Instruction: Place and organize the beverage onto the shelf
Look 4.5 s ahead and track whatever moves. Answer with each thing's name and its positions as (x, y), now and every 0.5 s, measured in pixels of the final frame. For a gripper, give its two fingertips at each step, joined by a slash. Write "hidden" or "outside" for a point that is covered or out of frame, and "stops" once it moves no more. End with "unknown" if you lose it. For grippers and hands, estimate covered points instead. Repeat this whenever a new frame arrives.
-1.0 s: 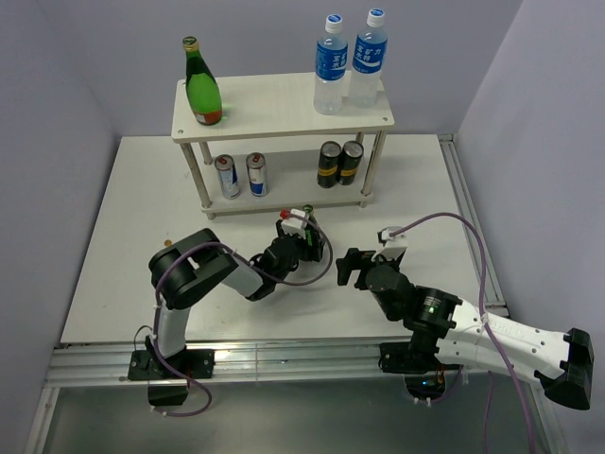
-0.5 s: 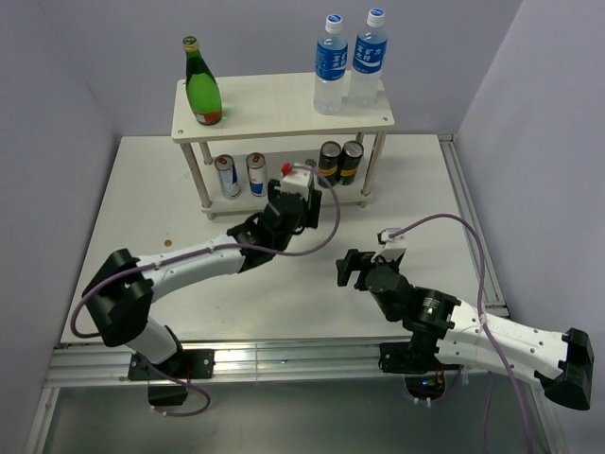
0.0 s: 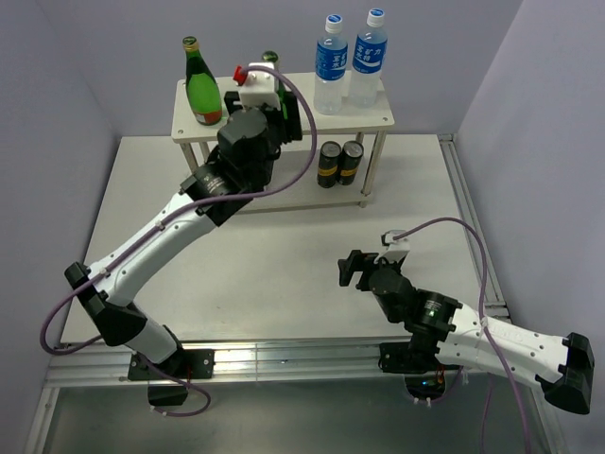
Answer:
green glass bottle: (272, 101) (265, 91) (257, 87) (248, 85) (242, 84) stops
robot's left gripper: (259, 105)/(293, 105) (243, 98)/(274, 96) (234, 95)/(265, 92) (229, 96)/(259, 91) (224, 97)/(262, 89) (224, 107)/(263, 99) (224, 143)/(264, 136) (207, 212)/(247, 209) (165, 203)/(202, 198) (171, 207)/(210, 205)
robot's right gripper: (340, 260)/(371, 260) (341, 260)/(372, 260) (341, 261)/(372, 261) (341, 261)/(372, 261) (341, 262)/(372, 261) (341, 262)/(372, 261) (342, 262)/(372, 261) (361, 215)/(395, 215) (400, 189)/(434, 187) (391, 189)/(428, 186)

